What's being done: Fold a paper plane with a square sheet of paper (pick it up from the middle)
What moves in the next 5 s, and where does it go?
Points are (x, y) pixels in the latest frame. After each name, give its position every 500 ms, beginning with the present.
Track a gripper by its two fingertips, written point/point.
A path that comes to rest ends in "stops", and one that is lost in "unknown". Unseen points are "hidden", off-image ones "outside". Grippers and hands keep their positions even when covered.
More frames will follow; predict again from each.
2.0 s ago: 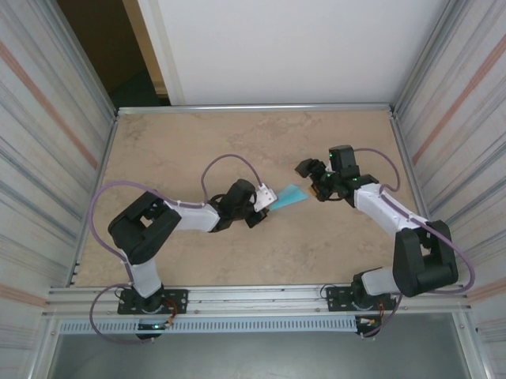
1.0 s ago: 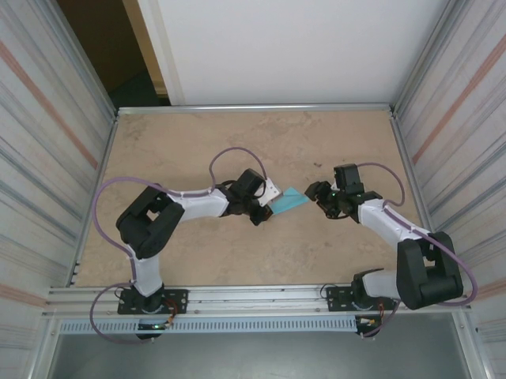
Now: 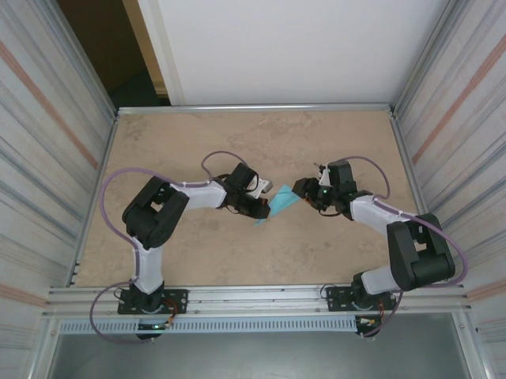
robot's left gripper: (269, 216)/(269, 216) (270, 212)/(270, 212) (270, 212)/(270, 212) (270, 212)/(270, 212) (270, 212)/(270, 212) (270, 212)/(270, 212) (269, 212)/(270, 211) (261, 215)/(264, 214) (257, 205)/(261, 205) (270, 207)/(271, 207) (269, 212)/(270, 212)
robot's right gripper: (292, 189)/(300, 195) (285, 193)/(292, 198) (278, 193)/(281, 195) (273, 195)/(275, 196) (273, 198)/(275, 199) stops

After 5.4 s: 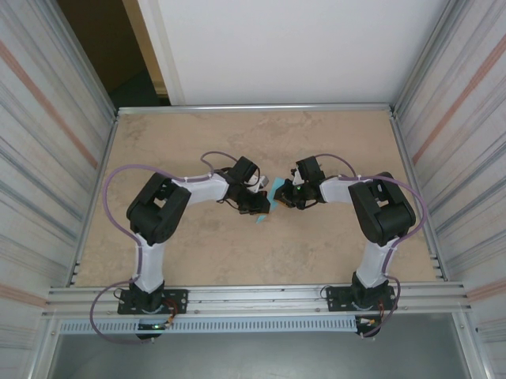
robot's left gripper: (269, 213)/(269, 213) (269, 214)/(270, 214) (268, 216)/(269, 216) (264, 222)/(264, 221) (256, 226)/(257, 226) (264, 211)/(264, 211) stops
robot's right gripper: (275, 199)/(277, 200) (275, 199)/(277, 200) (275, 199)/(277, 200) (275, 199)/(276, 200) (274, 199)/(276, 200) (268, 201)/(270, 202) (268, 199)/(270, 200) (270, 194)/(271, 194) (277, 188)/(278, 188) (293, 174)/(294, 175) (273, 186)/(274, 186)

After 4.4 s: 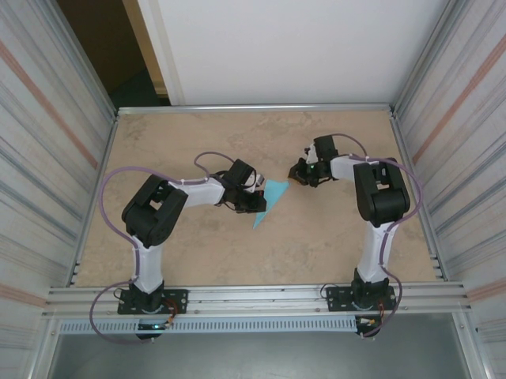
blue paper plane: (270, 198) (270, 198) (270, 198) (270, 198) (270, 198) (268, 199) (267, 201) (260, 199) (247, 197) (249, 199) (255, 202)
robot's left gripper: (265, 211)/(265, 211) (264, 211)/(265, 211) (264, 211)/(265, 211) (263, 201)/(268, 200) (211, 190)/(228, 186) (199, 197)/(221, 193) (199, 199)/(221, 194) (200, 199)/(222, 195) (204, 200)/(223, 195) (219, 202)/(229, 197) (231, 212)/(239, 208)
robot's right gripper: (289, 177)/(290, 177) (278, 180)/(279, 180) (279, 189)/(280, 189) (297, 164)/(302, 167) (271, 183)/(287, 188) (263, 190)/(278, 194) (278, 196)/(280, 197) (273, 193)/(273, 193) (254, 185)/(254, 185) (259, 194)/(259, 194) (265, 196)/(265, 196)

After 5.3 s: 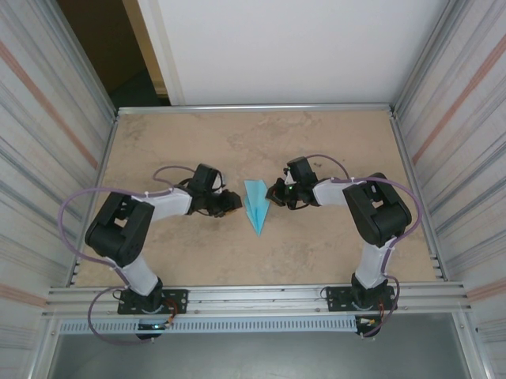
robot's left gripper: (237, 209)/(242, 206) (244, 205)/(248, 203) (248, 204)/(253, 201) (247, 203)/(255, 198) (245, 200)/(252, 196) (244, 199)/(253, 193) (241, 193)/(248, 189) (247, 203)/(250, 201) (246, 198)/(246, 198) (231, 200)/(231, 200) (229, 203)/(229, 203)

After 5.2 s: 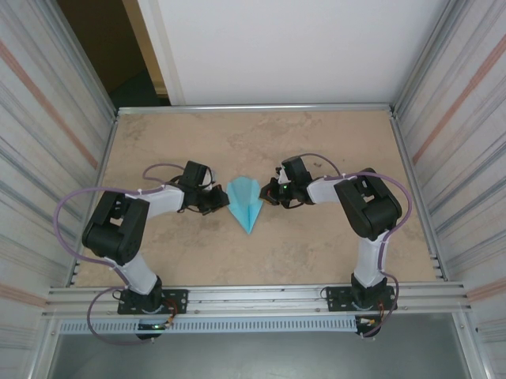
blue paper plane: (245, 201) (247, 202) (247, 202) (248, 202) (249, 202) (250, 203) (250, 204) (244, 194) (245, 175) (248, 166) (247, 167)
robot's left gripper: (228, 204)/(229, 203) (219, 207)/(229, 202) (237, 221)/(245, 217) (246, 215)/(253, 212) (247, 213)/(257, 211) (247, 215)/(255, 215) (247, 215)/(251, 215) (245, 211)/(246, 211) (242, 171)/(242, 171) (244, 174)/(246, 175) (241, 176)/(248, 176)
robot's right gripper: (259, 197)/(259, 197) (259, 197)/(259, 197) (258, 197)/(258, 197) (258, 197)/(258, 197) (258, 197)/(258, 197) (258, 197)/(258, 197) (258, 198)/(259, 199) (272, 183)/(280, 189) (296, 168)/(313, 176) (299, 174)/(316, 182) (299, 175)/(316, 183)

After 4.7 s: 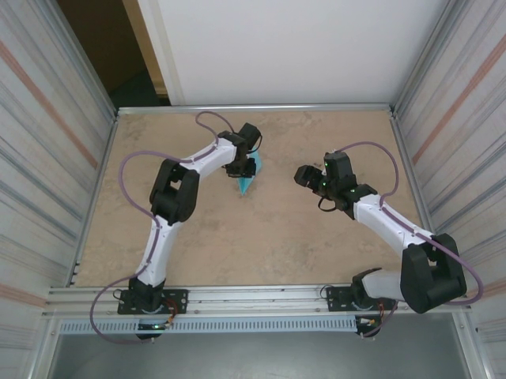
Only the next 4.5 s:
robot's left gripper: (242, 176)/(247, 176) (241, 176)/(249, 176) (241, 177)/(251, 177) (241, 176)/(251, 176) (241, 176)/(252, 176) (241, 163)/(255, 162) (217, 146)/(239, 144) (150, 176)/(180, 169) (135, 185)/(163, 178) (143, 171)/(171, 169)
robot's right gripper: (299, 174)/(316, 183) (299, 175)/(316, 183) (299, 175)/(315, 183) (299, 175)/(315, 183) (298, 176)/(314, 184) (298, 176)/(314, 184) (308, 166)/(330, 175) (367, 162)/(394, 177) (361, 176)/(387, 188) (344, 175)/(371, 181)

